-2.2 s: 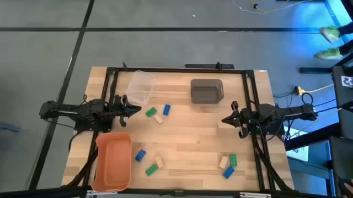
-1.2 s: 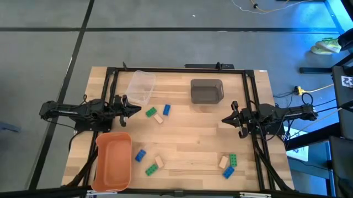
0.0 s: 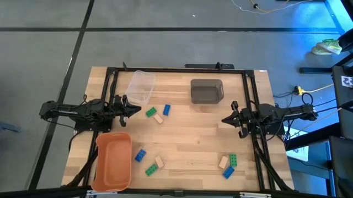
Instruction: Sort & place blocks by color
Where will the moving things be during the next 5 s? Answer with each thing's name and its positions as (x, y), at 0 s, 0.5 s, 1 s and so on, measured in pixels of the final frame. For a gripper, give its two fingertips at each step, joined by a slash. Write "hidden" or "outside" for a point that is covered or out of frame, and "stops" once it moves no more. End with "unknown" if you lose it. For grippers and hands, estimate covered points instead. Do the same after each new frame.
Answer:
green toy brick: (151, 112) (151, 112) (151, 112) (151, 112) (151, 112) (151, 112) hidden hidden hidden hidden (157, 90)
robot's left gripper: (142, 108)/(142, 109) (142, 108)/(142, 109) (142, 108)/(142, 109) (142, 108)/(142, 109) (134, 91)/(134, 92) (141, 93)/(146, 97) (148, 106)/(154, 112) (149, 110)/(155, 115) (147, 114)/(151, 119) (148, 115)/(150, 118) (154, 84)/(157, 87)

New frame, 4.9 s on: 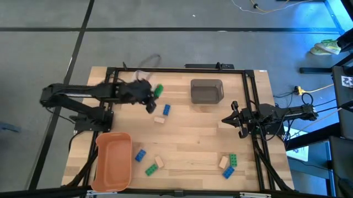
green toy brick: (158, 91) (153, 88) (148, 85) hidden hidden hidden hidden hidden hidden hidden hidden
robot's left gripper: (156, 92)/(158, 95) (140, 70)/(144, 72) (142, 87)/(145, 89) (139, 86)/(145, 91) (161, 85)/(165, 91) (161, 90)/(162, 96) (161, 89)/(162, 95) (161, 89)/(162, 96) (161, 88)/(162, 95) (159, 83)/(161, 90) (158, 83)/(161, 89)
robot's right gripper: (222, 122)/(222, 121) (222, 122)/(222, 121) (222, 122)/(222, 121) (222, 122)/(222, 121) (222, 122)/(222, 121) (226, 117)/(225, 116) (231, 101)/(230, 101) (218, 138)/(218, 135) (230, 159)/(229, 154) (229, 166)/(227, 161) (231, 167)/(229, 163)

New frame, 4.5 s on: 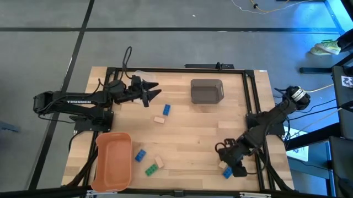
wooden block: (223, 162) (223, 162) (223, 162) (223, 162) hidden hidden (223, 162) (223, 162) hidden hidden (198, 92)
robot's right gripper: (229, 166)/(227, 161) (231, 167)/(229, 163) (229, 167)/(226, 163) (224, 165)/(221, 161) (226, 168)/(223, 164) (226, 167)/(219, 159) (226, 167)/(219, 157) (227, 165)/(219, 157) (223, 163)/(219, 160) (208, 141)/(209, 137) (196, 96)/(198, 94)

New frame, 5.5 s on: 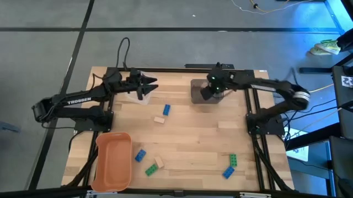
wooden block: (159, 120) (159, 120) (159, 120) hidden hidden hidden hidden hidden hidden hidden (212, 96)
robot's left gripper: (157, 80)/(158, 85) (157, 78)/(159, 83) (158, 81)/(159, 87) (159, 110)/(158, 119) (159, 116)/(158, 125) (161, 117)/(161, 121) (182, 103)/(181, 107) (192, 105)/(191, 109) (193, 104)/(193, 108) (193, 102)/(193, 108) (183, 87)/(184, 94)
robot's right gripper: (205, 92)/(209, 91) (204, 92)/(209, 89) (202, 89)/(209, 84) (202, 87)/(207, 81) (202, 87)/(207, 81) (201, 93)/(204, 86) (195, 106)/(198, 107) (193, 104)/(197, 106) (194, 105)/(197, 106) (195, 105)/(196, 106) (212, 98)/(213, 98)

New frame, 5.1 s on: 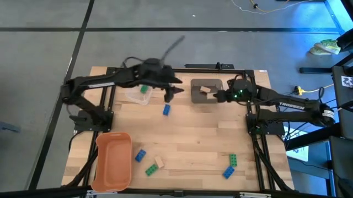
robot's left gripper: (182, 82)/(184, 89) (161, 68)/(163, 72) (161, 68)/(163, 73) (162, 72)/(162, 78) (164, 81)/(162, 86) (165, 88)/(168, 93) (164, 103)/(169, 107) (166, 106)/(172, 109) (166, 104)/(172, 107) (164, 107)/(170, 111) (163, 113)/(165, 116)
robot's right gripper: (214, 95)/(215, 95) (213, 89)/(215, 88) (214, 96)/(216, 95) (211, 95)/(217, 93) (205, 92)/(211, 88) (206, 106)/(210, 102) (206, 105)/(210, 101) stops

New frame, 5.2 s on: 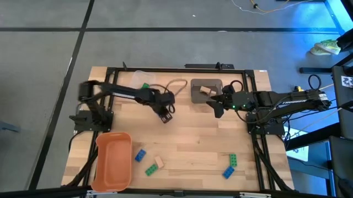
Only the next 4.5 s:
blue toy brick: hidden hidden hidden (124, 148) hidden hidden hidden hidden (120, 161) (120, 161)
robot's left gripper: (165, 111)/(167, 114) (166, 89)/(167, 93) (168, 98)/(168, 103) (126, 148)/(125, 153) (116, 156)/(115, 161) (119, 152)/(118, 162) (121, 152)/(121, 162) (118, 154)/(117, 166) (115, 158)/(117, 166) (137, 154)/(140, 163)
robot's right gripper: (206, 102)/(211, 98) (203, 107)/(205, 100) stops

